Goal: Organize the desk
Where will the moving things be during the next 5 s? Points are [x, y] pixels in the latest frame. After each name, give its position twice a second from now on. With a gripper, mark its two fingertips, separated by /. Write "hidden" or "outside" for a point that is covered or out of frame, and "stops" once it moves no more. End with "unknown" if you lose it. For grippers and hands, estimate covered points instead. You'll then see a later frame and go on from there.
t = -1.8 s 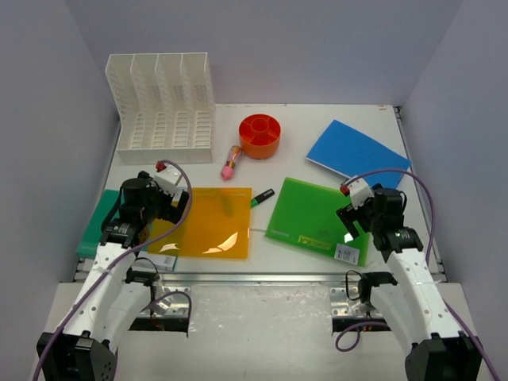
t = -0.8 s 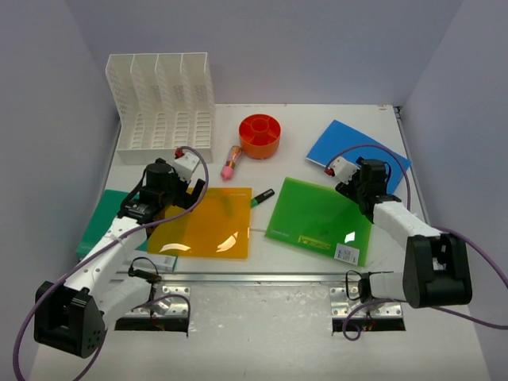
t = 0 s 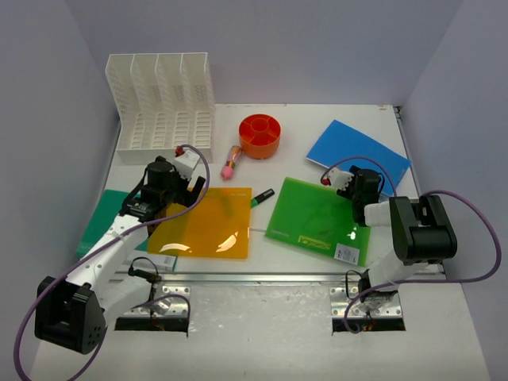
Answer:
blue folder: [358, 157] [352, 145] [343, 137] [321, 155] [295, 190] [293, 200] [290, 208] [284, 209] [280, 205] [285, 208] [287, 197]
robot's left gripper: [168, 176]/[193, 191] [167, 174]/[192, 189] [166, 162]/[193, 177] [186, 145]/[209, 169] [212, 141]/[221, 172] [253, 183]/[251, 207] [255, 192]/[255, 201] [254, 208]/[254, 208] [247, 206]/[247, 206] [243, 207]/[243, 207] [252, 179]/[253, 201]
robot's right gripper: [361, 187]/[370, 174] [366, 179]/[367, 178] [365, 149]/[367, 147] [346, 155]/[347, 153] [321, 188]/[322, 186] [313, 199]/[313, 197] [312, 202]/[312, 200] [313, 222]/[317, 201] [328, 204]/[336, 186] [322, 207]/[323, 203] [329, 192]/[329, 190]

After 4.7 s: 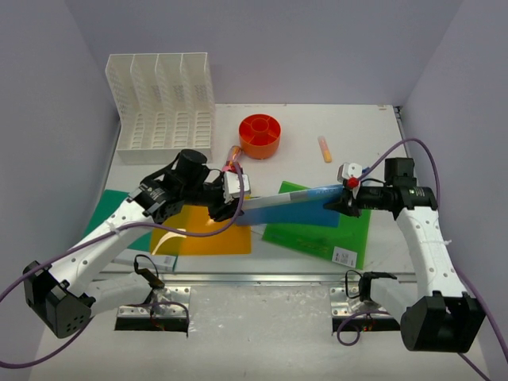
blue folder: [287, 206] [287, 191] [287, 200] [278, 189] [251, 145] [167, 77] [103, 56] [100, 53] [105, 55] [112, 68] [119, 79]
robot's left gripper: [243, 200]/[244, 212] [266, 175]/[266, 197] [280, 200]/[280, 211] [283, 205]/[283, 207] [246, 159]/[247, 161] [164, 94]/[168, 95] [90, 49]/[94, 49] [91, 35]/[94, 35] [100, 44]/[103, 45] [112, 74]/[114, 74] [119, 87]/[122, 87]
robot's right gripper: [323, 204]/[323, 203] [329, 191]/[330, 189] [325, 199]/[325, 197] [326, 202]/[328, 193] [318, 187]/[332, 159] [312, 175]/[328, 151] [309, 180]/[323, 157] [306, 185]/[320, 163] [305, 186]/[318, 165] stops

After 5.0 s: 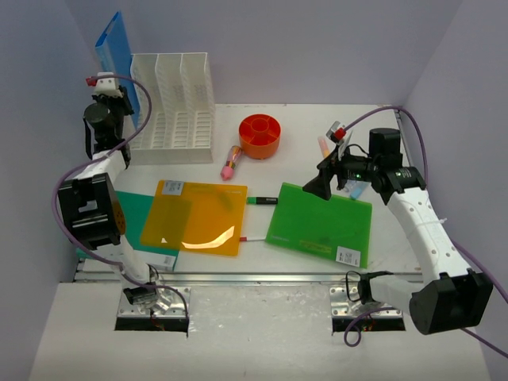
blue folder: [119, 79] [126, 86] [133, 88] [139, 91] [137, 94] [121, 98] [118, 99] [124, 100] stops
white file rack: [163, 109] [163, 108] [167, 107] [174, 107] [177, 107] [169, 111] [164, 112] stops
robot's left gripper: [120, 87]/[122, 87] [132, 94]/[135, 94] [137, 99]/[140, 100] [147, 106]/[149, 107] [137, 116]/[140, 116] [114, 126]/[116, 125] [112, 128]/[120, 125] [113, 106]/[131, 105] [186, 133]/[196, 143] [244, 193]/[249, 207] [273, 226]/[271, 245]
robot's right gripper: [303, 187]/[316, 168] [303, 193]/[315, 175] [304, 199]/[315, 181] [304, 203]/[314, 186] [304, 203]/[314, 187] [303, 203]/[313, 187] [303, 204]/[313, 188] [304, 202]/[315, 185] [318, 219]/[335, 208] [351, 222]/[372, 224] [364, 226]/[378, 237]

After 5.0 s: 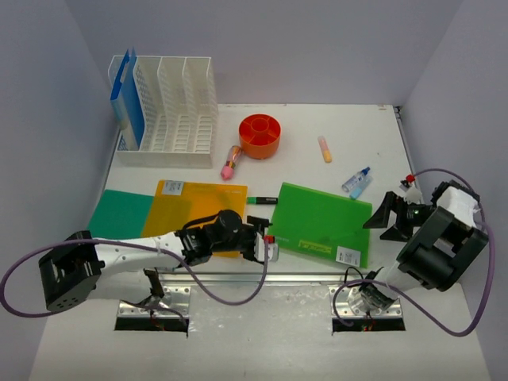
green folder: [321, 225] [321, 225] [321, 225] [322, 218] [316, 215] [309, 199] [306, 191] [305, 190] [305, 194] [306, 199] [342, 205]
clear spray bottle with blue cap: [356, 179] [356, 179] [356, 179] [355, 178] [356, 179] [355, 178] [355, 177] [355, 176] [355, 176] [355, 176] [365, 170]
robot's left gripper: [273, 226]/[271, 245] [295, 243]/[291, 260] [307, 239]/[302, 256] [313, 240]/[313, 242] [307, 234]/[307, 235] [303, 221]/[302, 222] [298, 207]/[297, 209] [296, 201]/[296, 203] [299, 202]/[299, 204] [298, 202]/[298, 204] [280, 145]/[294, 168]
robot's right gripper: [364, 226]/[378, 237] [361, 228]/[371, 240] [360, 228]/[366, 240] [361, 230]/[364, 235] [373, 206]/[379, 211] [371, 189]/[384, 182] [361, 205]/[378, 177] [344, 215]/[352, 183] [333, 227]/[332, 197] [330, 214]/[330, 204] [329, 192]/[332, 184]

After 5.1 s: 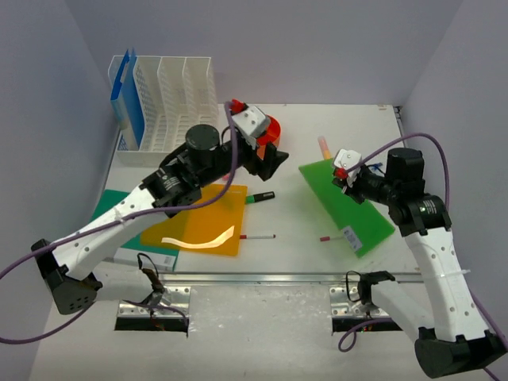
green folder: [348, 206] [345, 225] [346, 224] [346, 224] [342, 224] [335, 220] [328, 210] [299, 164] [213, 79] [132, 50] [123, 55]
clear spray bottle with blue cap: [367, 169] [368, 155] [364, 147] [365, 148] [368, 154] [370, 159] hidden hidden [375, 171] stops
white marker with pink cap: [338, 237] hidden hidden hidden hidden [317, 238] [306, 240] [302, 241] stops
robot's left gripper: [269, 134]/[287, 155] [270, 182]/[284, 193] [284, 226]/[299, 225] [290, 228]/[306, 225] [305, 218]/[320, 214] [307, 220]/[318, 216] [310, 218]/[311, 218] [305, 186]/[306, 187] [191, 81]/[193, 81] [119, 64]/[120, 64] [120, 65]/[121, 65]
robot's right gripper: [332, 182]/[332, 181] [332, 194]/[337, 189] [368, 204]/[375, 204] [377, 199]/[384, 200] [374, 210]/[377, 211] [355, 213]/[355, 213] [352, 212]/[356, 213] [350, 174]/[369, 174] [350, 161]/[367, 163] [346, 170]/[363, 173] [345, 174]/[362, 177]

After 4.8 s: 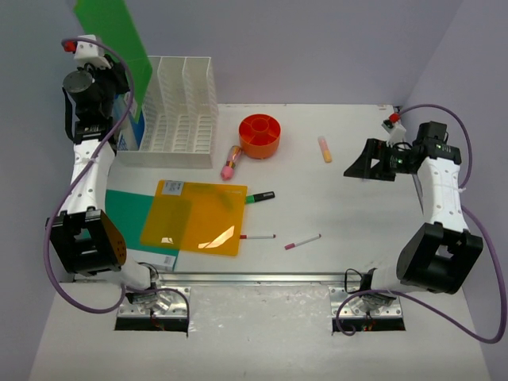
green folder: [119, 52] [130, 62] [141, 78] [146, 87] [148, 94] [147, 96] stops
orange folder: [195, 217] [195, 217] [195, 217] [195, 217] [195, 217] [195, 217] [195, 217] [195, 217] [194, 218] [191, 218] [187, 205]
robot's left gripper: [116, 64]/[118, 64] [130, 75]/[132, 76] [144, 95]/[146, 95] [152, 101]/[153, 102] [152, 115]/[154, 116] [142, 111]/[155, 116] [130, 145]/[144, 154] [147, 177]/[159, 187] [147, 176]/[160, 184] [147, 175]/[159, 183] [149, 166]/[160, 176]
robot's right gripper: [345, 173]/[362, 176] [344, 177]/[361, 180] [343, 179]/[359, 183] [342, 182]/[358, 186] [340, 184]/[355, 190] [336, 184]/[351, 188] [287, 206]/[302, 203] [253, 206]/[265, 210] [235, 206]/[246, 212] [229, 209]/[232, 211] [224, 193]/[224, 193]

